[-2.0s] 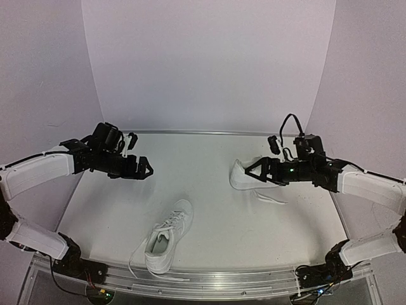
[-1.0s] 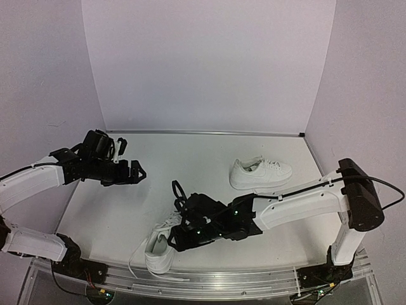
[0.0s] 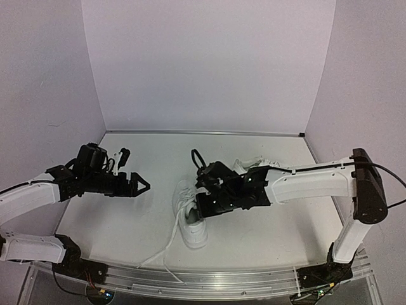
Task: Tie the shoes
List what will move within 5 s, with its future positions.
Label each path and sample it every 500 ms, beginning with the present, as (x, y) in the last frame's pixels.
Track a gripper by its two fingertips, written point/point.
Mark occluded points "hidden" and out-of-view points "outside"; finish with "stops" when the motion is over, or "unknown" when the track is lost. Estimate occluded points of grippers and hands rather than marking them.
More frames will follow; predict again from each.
white lace-up sneaker: (190, 214) (202, 202) (205, 200) (207, 200) (199, 201) stops
left gripper: (150, 188)/(150, 185) (164, 216)/(165, 212) (184, 245)/(189, 240) (178, 250)/(181, 248) (159, 230)/(161, 229) (147, 224)/(149, 223) (139, 224)/(145, 219) (140, 230)/(144, 228) (144, 230)/(147, 228) (153, 192)/(155, 190) (190, 166)/(191, 164)
right gripper: (197, 214)/(197, 212) (207, 204)/(207, 201) (211, 201)/(211, 199) (213, 201)/(213, 198) (206, 203)/(206, 201) (199, 203)/(199, 200) (190, 189)/(192, 185) (191, 189)/(192, 184) (194, 183)/(195, 179) (204, 174)/(204, 170) (213, 173)/(213, 170)

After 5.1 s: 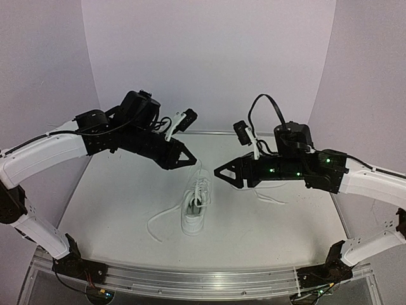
left gripper: (195, 163)/(196, 161) (200, 162)/(201, 160) (202, 163)/(202, 161) (159, 205)/(160, 201) (149, 235)/(154, 229) (155, 241)/(158, 237) (154, 235)/(156, 233) (154, 222)/(154, 220) (157, 220)/(157, 218) (164, 202)/(165, 200) (171, 184)/(172, 182)
right gripper: (214, 173)/(214, 170) (204, 174)/(204, 171) (200, 170)/(200, 168) (226, 151)/(226, 149) (234, 154)/(235, 152) (234, 156)/(235, 154) (219, 152)/(220, 150) (174, 144)/(174, 142) (149, 163)/(150, 161) (167, 173)/(169, 167) (184, 182)/(188, 174)

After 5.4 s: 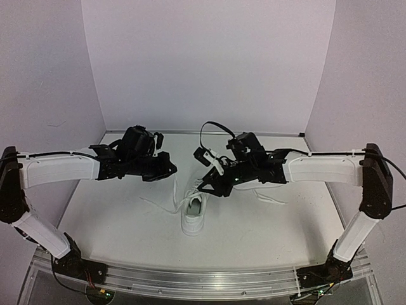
left gripper: (176, 171)/(177, 169) (179, 170)/(179, 168) (182, 169)/(182, 167) (189, 168)/(189, 167) (197, 177)/(197, 176) (199, 186)/(199, 184) (201, 188)/(201, 186) (203, 188)/(203, 186) (203, 188)/(203, 186) (182, 185)/(191, 178) (146, 202)/(168, 194)
right gripper: (197, 189)/(202, 179) (195, 193)/(199, 184) (195, 191)/(197, 187) (196, 185)/(197, 183) (198, 183)/(198, 181) (199, 182)/(200, 180) (201, 187)/(202, 185) (201, 196)/(202, 194) (197, 201)/(198, 198) (201, 197)/(202, 195) (207, 197)/(207, 195)

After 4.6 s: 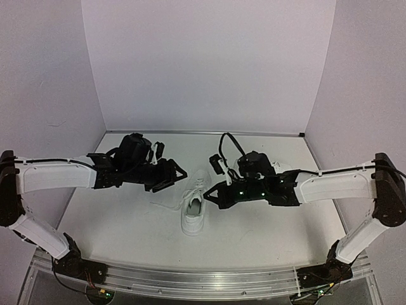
left gripper: (174, 184)/(187, 175) (136, 208)/(160, 201) (141, 209)/(167, 203) (151, 205)/(174, 200) (162, 200)/(175, 198) (161, 190)/(165, 189) (139, 171)/(143, 170) (128, 166)/(132, 164) (123, 170)/(126, 169) (130, 179)/(132, 178) (124, 187)/(138, 185)
right gripper: (203, 196)/(204, 194) (208, 198)/(208, 196) (209, 196)/(210, 194) (210, 196)/(210, 194) (211, 194)/(212, 192) (223, 192)/(224, 190) (250, 192)/(250, 190) (279, 206)/(280, 204) (290, 218)/(291, 216) (270, 215)/(270, 213) (259, 231)/(254, 222)

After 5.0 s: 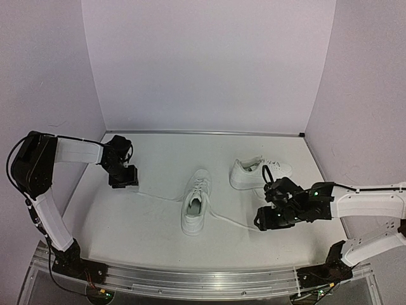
left gripper: (124, 187)/(138, 185) (140, 174)/(145, 168) (146, 178)/(153, 169) (152, 189)/(160, 177) (167, 197)/(163, 182) (176, 200)/(173, 188) (181, 201)/(179, 195) (182, 194)/(182, 193) (186, 182)/(185, 180) (192, 186)/(192, 184) (195, 183)/(194, 182)
right gripper: (259, 231)/(254, 222) (254, 209)/(252, 204) (246, 192)/(244, 188) (236, 180)/(234, 176) (228, 186)/(227, 182) (224, 188)/(224, 184) (222, 191)/(222, 187) (219, 188)/(219, 185) (214, 182)/(214, 179) (196, 182)/(195, 179) (191, 177)/(191, 174)

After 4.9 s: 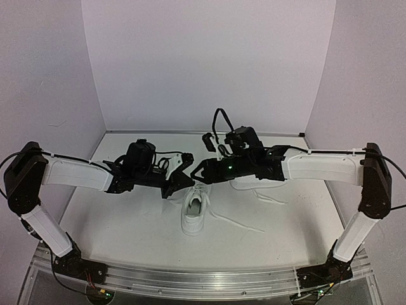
left gripper: (195, 184)/(194, 182) (197, 182)/(196, 180) (198, 179)/(197, 177) (197, 180)/(194, 170) (198, 182)/(195, 173) (202, 183)/(200, 176) (203, 183)/(201, 176) (202, 182)/(200, 174) (205, 186)/(201, 177) (204, 183)/(203, 179) (204, 182)/(204, 180)
right gripper: (191, 177)/(190, 174) (192, 177)/(192, 173) (194, 175)/(194, 173) (195, 175)/(195, 173) (201, 175)/(201, 173) (202, 173)/(202, 172) stops

